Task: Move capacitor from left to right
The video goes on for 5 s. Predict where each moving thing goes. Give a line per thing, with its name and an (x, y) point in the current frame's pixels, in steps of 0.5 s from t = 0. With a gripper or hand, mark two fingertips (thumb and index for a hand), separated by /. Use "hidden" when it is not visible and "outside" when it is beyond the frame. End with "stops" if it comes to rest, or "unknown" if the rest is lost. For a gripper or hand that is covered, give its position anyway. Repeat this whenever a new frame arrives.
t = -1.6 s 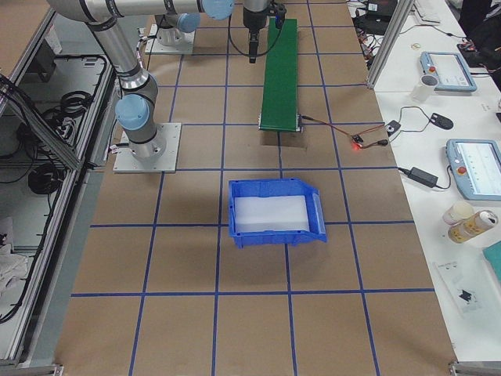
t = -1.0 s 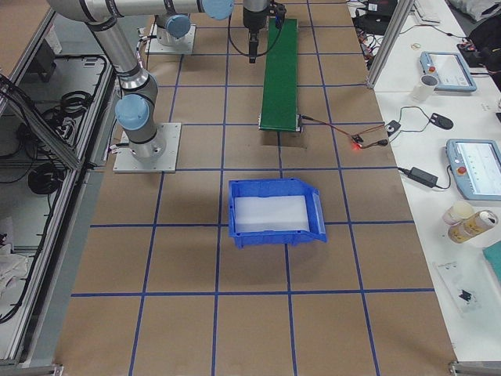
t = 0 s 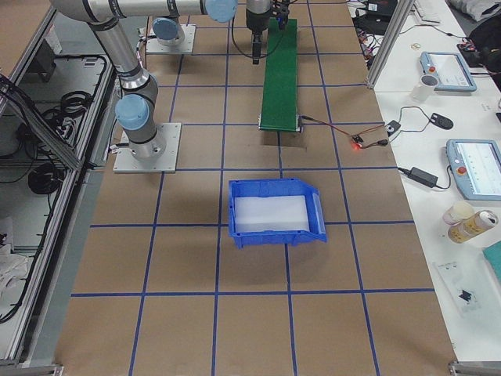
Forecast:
black robot gripper: (256, 64)/(256, 62) (263, 71)/(263, 69) (271, 78)/(271, 76) (276, 82)/(276, 80) (278, 87)/(278, 85) (279, 93)/(279, 91) (281, 99)/(281, 97) (284, 106)/(284, 104) stops
person's hand: outside outside outside outside outside outside outside outside (440, 34)/(431, 37) (434, 38)/(425, 41) (428, 42)/(420, 45)

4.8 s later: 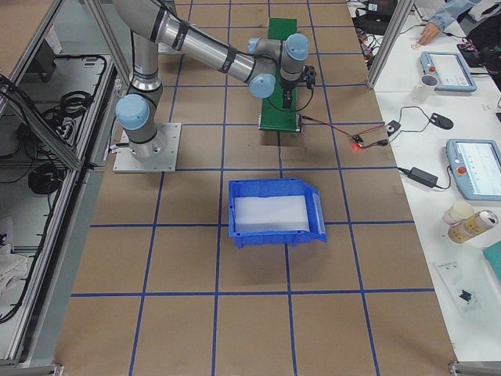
dark cylindrical capacitor: hidden hidden hidden hidden hidden hidden (285, 106) (291, 123) (297, 139) (287, 168) (275, 199)
black robot gripper: (287, 108)/(287, 106) (286, 108)/(286, 106) (285, 109)/(285, 106) (285, 108)/(285, 105) (283, 106)/(284, 101) (283, 106)/(283, 100) (283, 110)/(284, 104) (289, 127)/(290, 121) (294, 143)/(295, 138) (291, 169)/(292, 163) (286, 196)/(288, 189)

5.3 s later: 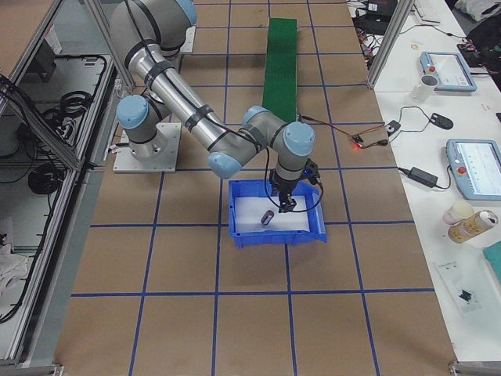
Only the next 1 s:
dark cylindrical capacitor: (268, 217) (252, 223) (247, 222)
black robot gripper: (283, 212)/(285, 204) (281, 160)/(282, 153) (272, 105)/(272, 99)

